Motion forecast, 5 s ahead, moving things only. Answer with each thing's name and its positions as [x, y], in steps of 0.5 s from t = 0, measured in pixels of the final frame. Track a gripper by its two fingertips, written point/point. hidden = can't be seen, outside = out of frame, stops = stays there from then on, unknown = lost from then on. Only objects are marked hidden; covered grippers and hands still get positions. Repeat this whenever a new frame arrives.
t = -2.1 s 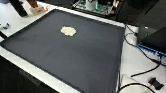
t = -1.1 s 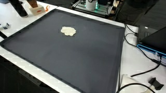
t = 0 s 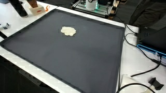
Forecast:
white dough scraper with markers: hidden hidden hidden hidden hidden [76, 0] [72, 5] [69, 12] [67, 16] [65, 18] [65, 19]
gripper: outside outside outside outside outside outside [73, 9]/[74, 9] [71, 16]/[71, 16] [68, 19]/[69, 19] [67, 21]/[67, 21] [67, 23]/[67, 22]

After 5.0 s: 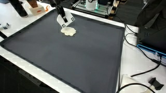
white dough scraper with markers: [65, 19] [64, 19] [64, 19] [64, 15] [64, 10] [65, 4] [68, 1] [69, 0] [67, 1] [64, 3] [63, 6]
gripper: [67, 23]/[67, 22] [66, 23]/[66, 23] [65, 22]/[65, 22] [65, 19]/[65, 19] [65, 14]/[65, 14] [65, 7]/[65, 7] [67, 1]/[68, 1] outside [66, 1]/[66, 1] [62, 5]/[62, 5] [62, 8]/[62, 8]

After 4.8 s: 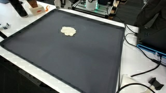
white dough scraper with markers: [63, 4] [63, 8] [63, 12] [63, 14] [62, 14] [62, 15] [61, 16] [62, 16] [62, 15] [63, 13] [63, 11]
gripper: [62, 6]/[62, 7] [62, 10]/[62, 10] [62, 13]/[61, 13] [61, 14]/[61, 14] [61, 15]/[61, 15] [60, 16]/[60, 16] [59, 16]/[59, 17] [61, 17]/[61, 17] [62, 15]/[62, 16] [63, 14]/[63, 14] [62, 12]/[63, 13]

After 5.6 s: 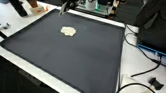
white dough scraper with markers: [64, 9] [65, 8] [67, 6] [68, 6] [68, 8] [69, 18] [69, 24] [70, 28] [70, 29] [70, 30] [70, 29]
gripper: [64, 11]/[64, 11] [66, 9]/[66, 9] [68, 8]/[69, 8] [68, 7]/[69, 8] [68, 8]/[69, 8] [68, 21]/[69, 21] [69, 28]/[70, 28] [72, 30]/[72, 30] stops

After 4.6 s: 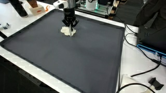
flat cream-coloured dough: [68, 31] [67, 29] [68, 28] [68, 28] [68, 30] [68, 30] [68, 28] [69, 26] [69, 25] [69, 26] [70, 28]
white dough scraper with markers: [70, 30] [70, 28] [71, 27] [71, 27] [71, 30] [71, 29] [72, 26] [73, 23] [74, 23] [74, 23] [75, 25]
gripper: [72, 31]/[72, 31] [71, 30]/[72, 30] [72, 27]/[72, 27] [72, 28]/[73, 28] [72, 31]/[72, 31] [72, 30]/[72, 30] [74, 26]/[74, 26] [74, 24]/[74, 24] [74, 23]/[75, 23] [74, 23]/[75, 23] [75, 27]/[75, 27]

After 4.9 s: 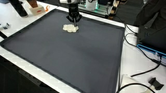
flat cream-coloured dough: [71, 28] [68, 29] [68, 28] [68, 28] [67, 27] [67, 25] [67, 25] [68, 25] stops
white dough scraper with markers: [75, 25] [72, 27] [71, 27] [71, 26] [71, 24] [72, 22] [72, 21] [72, 20] [72, 21] [72, 22] [73, 22]
gripper: [75, 27]/[76, 27] [73, 28]/[73, 28] [72, 28]/[73, 28] [72, 27]/[73, 27] [72, 25]/[72, 25] [72, 24]/[73, 24] [72, 21]/[72, 21] [73, 21]/[73, 21] [72, 22]/[73, 22] [72, 24]/[73, 24] [74, 23]/[75, 23]

